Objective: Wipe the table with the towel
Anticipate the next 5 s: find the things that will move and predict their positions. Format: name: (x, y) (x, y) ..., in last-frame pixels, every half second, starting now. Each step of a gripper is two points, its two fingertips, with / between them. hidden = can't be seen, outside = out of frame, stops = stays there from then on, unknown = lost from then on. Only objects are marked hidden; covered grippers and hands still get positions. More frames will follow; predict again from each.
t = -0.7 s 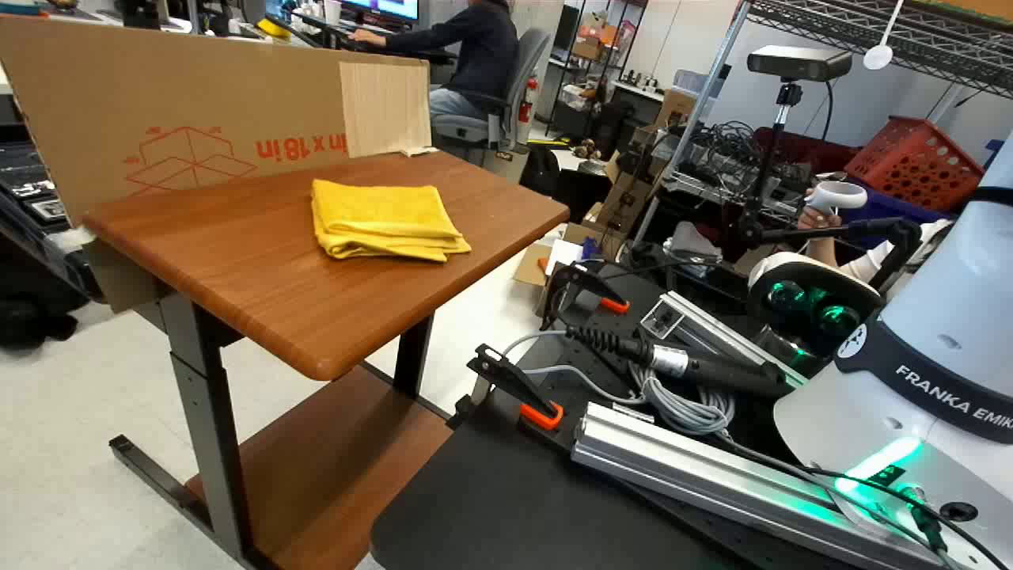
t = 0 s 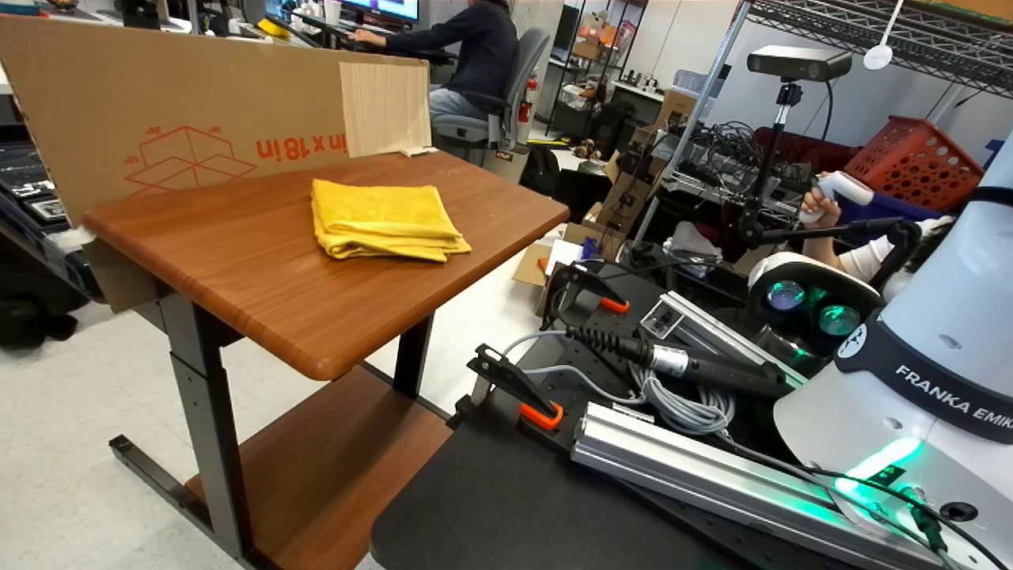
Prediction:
yellow towel: (385, 220) (385, 220) (385, 220) (385, 220) (385, 220) (382, 219) (379, 219) (393, 211) (439, 191) (477, 177) (454, 167)
gripper: outside outside (514, 45)/(444, 4) (497, 57)/(426, 20) (468, 131)/(400, 104) (440, 200)/(376, 185) (416, 213)/(354, 198) (429, 213)/(371, 198) (474, 191)/(430, 173) (506, 194)/(475, 177) (476, 169)/(448, 150)

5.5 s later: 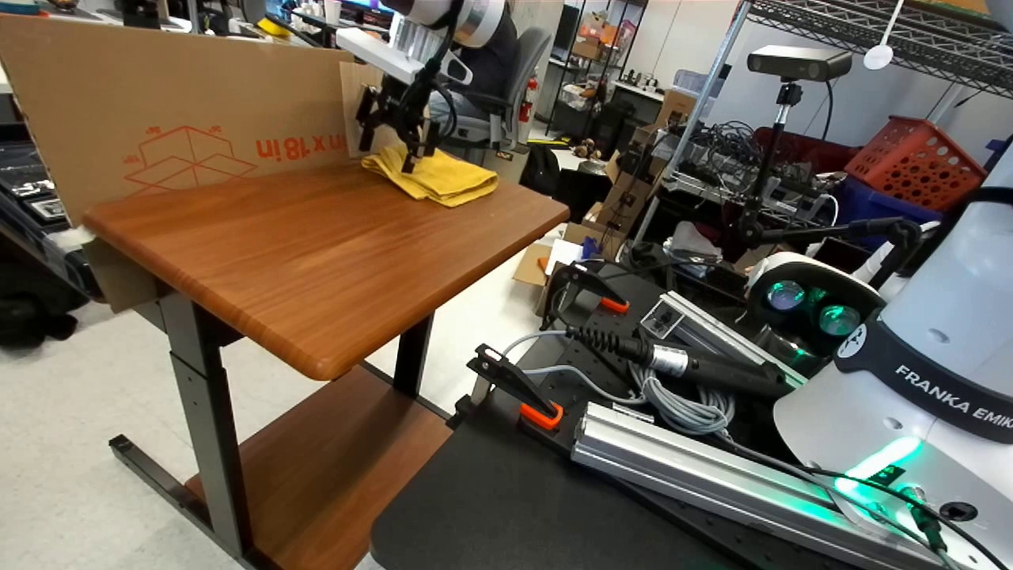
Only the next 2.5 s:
yellow towel: (431, 174) (438, 185) (445, 206) (432, 230) (422, 236) (397, 238)
gripper: (407, 173)/(368, 151) (430, 195)/(385, 176) (443, 223)/(385, 209) (431, 265)/(360, 257) (435, 263)/(366, 254) (387, 273)/(311, 263)

